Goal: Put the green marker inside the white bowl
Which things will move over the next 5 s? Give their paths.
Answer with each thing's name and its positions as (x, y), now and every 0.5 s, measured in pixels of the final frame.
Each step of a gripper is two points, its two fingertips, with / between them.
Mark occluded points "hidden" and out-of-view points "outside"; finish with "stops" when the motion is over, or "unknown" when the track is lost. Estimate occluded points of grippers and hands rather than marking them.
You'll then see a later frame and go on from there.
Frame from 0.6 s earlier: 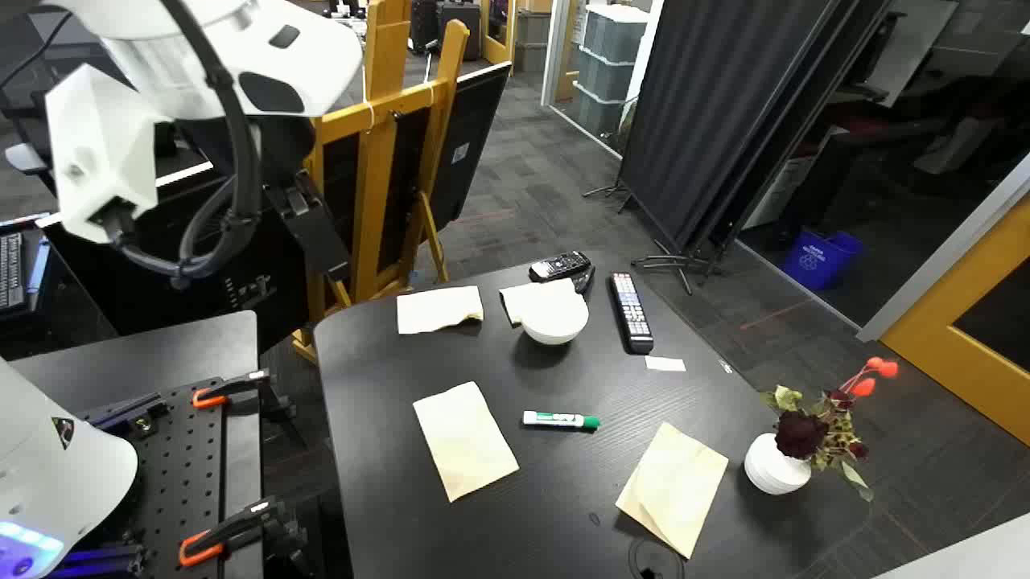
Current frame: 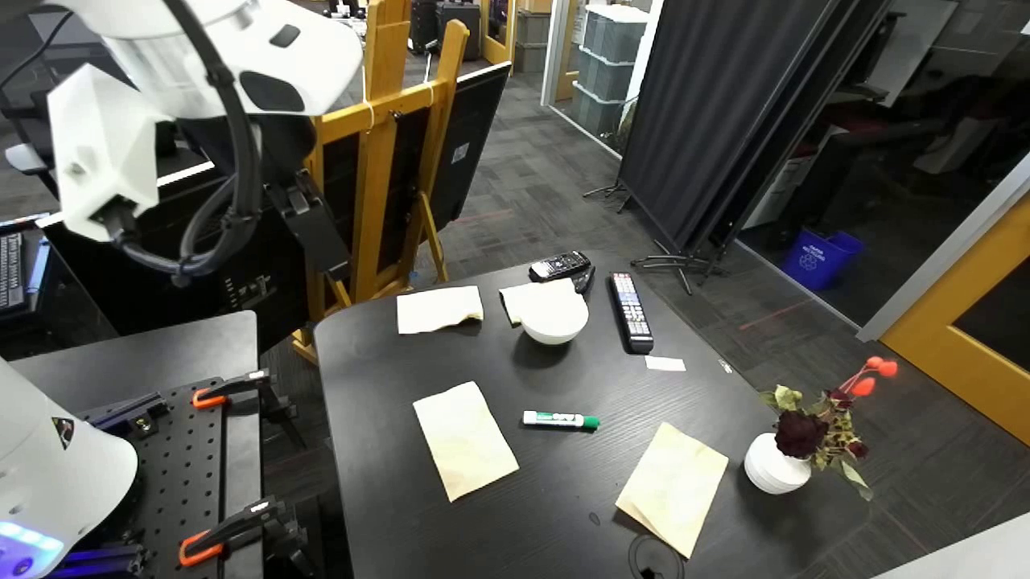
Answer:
green capped marker: (562, 420) (562, 420) (562, 420) (562, 420) (562, 420) (562, 420) (562, 420) (562, 420) (562, 419) (567, 400) (570, 350)
gripper: (347, 271)/(314, 216) (425, 279)/(403, 228) (494, 346)/(482, 294) (537, 395)/(528, 345) (570, 417)/(563, 369) (588, 429)/(581, 381) (591, 438)/(584, 390) (585, 441)/(578, 394) (581, 430)/(578, 410) (582, 418)/(580, 409) (598, 346)/(597, 338)

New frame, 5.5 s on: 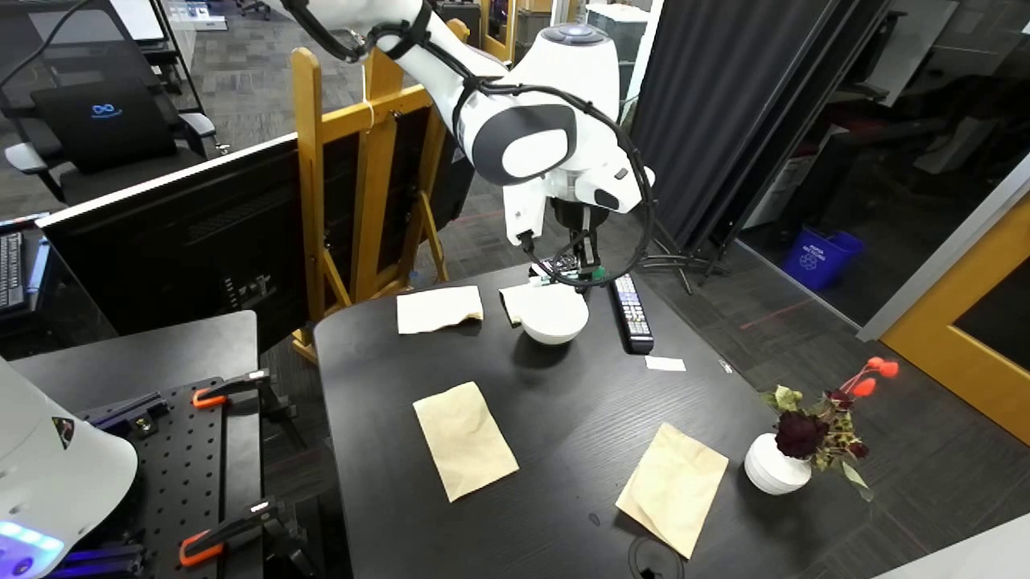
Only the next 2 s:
green capped marker: (568, 278) (564, 280) (567, 304) (561, 314) (558, 320)
gripper: (586, 277)/(584, 269) (580, 278)/(578, 270) (585, 303)/(582, 295) (578, 310)/(574, 299) (582, 313)/(573, 283)

